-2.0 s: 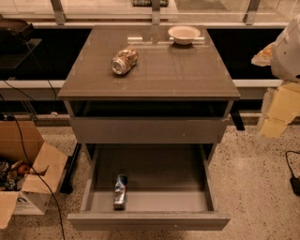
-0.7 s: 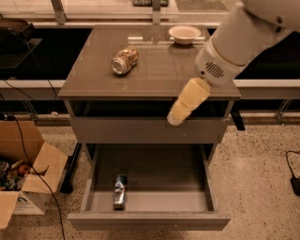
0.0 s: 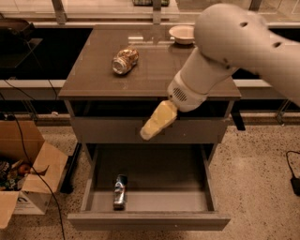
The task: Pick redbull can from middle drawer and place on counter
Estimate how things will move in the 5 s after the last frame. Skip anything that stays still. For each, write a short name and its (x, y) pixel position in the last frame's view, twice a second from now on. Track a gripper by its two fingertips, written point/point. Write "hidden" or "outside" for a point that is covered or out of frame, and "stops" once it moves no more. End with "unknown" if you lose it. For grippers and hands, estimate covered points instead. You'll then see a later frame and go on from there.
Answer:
robot gripper: (144, 136)/(187, 99) (139, 143)/(182, 115) (133, 148)/(178, 128) (127, 152)/(173, 140) (119, 158)/(167, 153) (118, 167)/(165, 168) (116, 174)/(162, 180) (116, 175)/(161, 181) (116, 177)/(161, 184) (114, 178)/(157, 187) (111, 181)/(152, 193)

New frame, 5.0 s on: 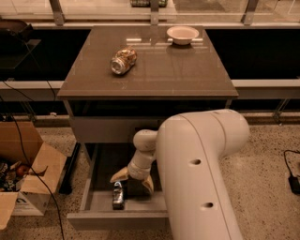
blue and silver Red Bull can: (119, 192) (114, 192) (114, 193) (120, 190) (125, 187) (130, 183) (135, 174) (163, 153) (190, 122) (204, 100) (207, 95)
robot gripper: (111, 181)/(152, 193) (108, 183)/(143, 193) (108, 189)/(129, 194) (114, 185)/(132, 190) (119, 182)/(134, 186) (124, 177)/(136, 181) (128, 169)/(139, 173) (157, 146)/(166, 151) (185, 114)/(193, 119) (200, 92)/(208, 97) (202, 86)/(210, 92)

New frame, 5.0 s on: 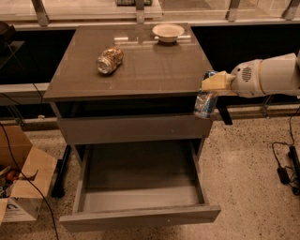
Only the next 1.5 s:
blue and silver Red Bull can: (207, 95) (195, 77) (180, 58) (168, 58)
robot gripper: (202, 86)/(210, 92) (189, 70)/(197, 75) (172, 52)/(182, 55) (161, 53)/(172, 56)

